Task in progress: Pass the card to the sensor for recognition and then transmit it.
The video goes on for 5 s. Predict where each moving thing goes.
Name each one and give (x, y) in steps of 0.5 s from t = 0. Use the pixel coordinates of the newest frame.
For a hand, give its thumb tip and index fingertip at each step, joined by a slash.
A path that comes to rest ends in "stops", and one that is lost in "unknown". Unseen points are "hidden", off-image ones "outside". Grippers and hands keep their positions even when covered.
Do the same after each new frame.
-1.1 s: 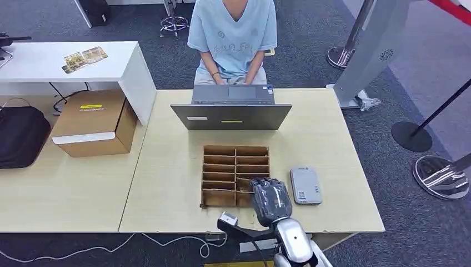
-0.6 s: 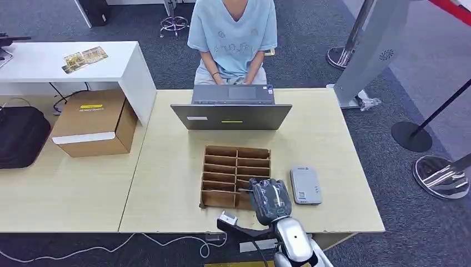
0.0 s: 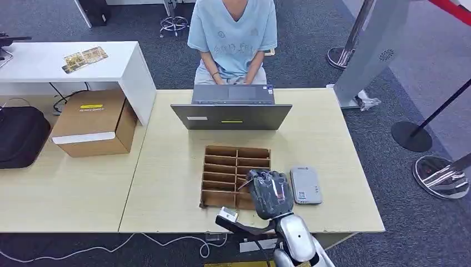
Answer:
yellow printed card: (248, 183) (252, 172) (244, 123) (237, 84) hidden hidden hidden hidden hidden (241, 43) (235, 42)
robot hand: (252, 187)/(248, 178) (256, 178)/(252, 168) (253, 129)/(247, 119) (248, 76)/(241, 64) (246, 33)/(239, 18) (251, 34)/(246, 19) (252, 38)/(249, 23) (253, 42)/(251, 26) (251, 45)/(251, 30) (246, 49)/(253, 29) (250, 54)/(270, 14)
human hand on the left: (224, 82)/(223, 87) (224, 82)/(223, 87) (224, 82)/(223, 87) (224, 82)/(223, 87) (224, 82)/(223, 87) (225, 75)/(226, 81) (228, 57)/(235, 67) (231, 39)/(243, 52) (235, 37)/(247, 45) (235, 44)/(245, 45) (230, 46)/(239, 45)

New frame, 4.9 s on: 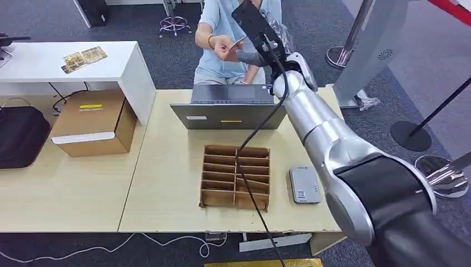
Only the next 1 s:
robot hand: (237, 55)/(259, 18) (300, 53)/(315, 1) (369, 142)/(383, 116)
human hand on the left: (232, 46)/(241, 45) (223, 43)/(229, 44) (230, 80)/(228, 86)

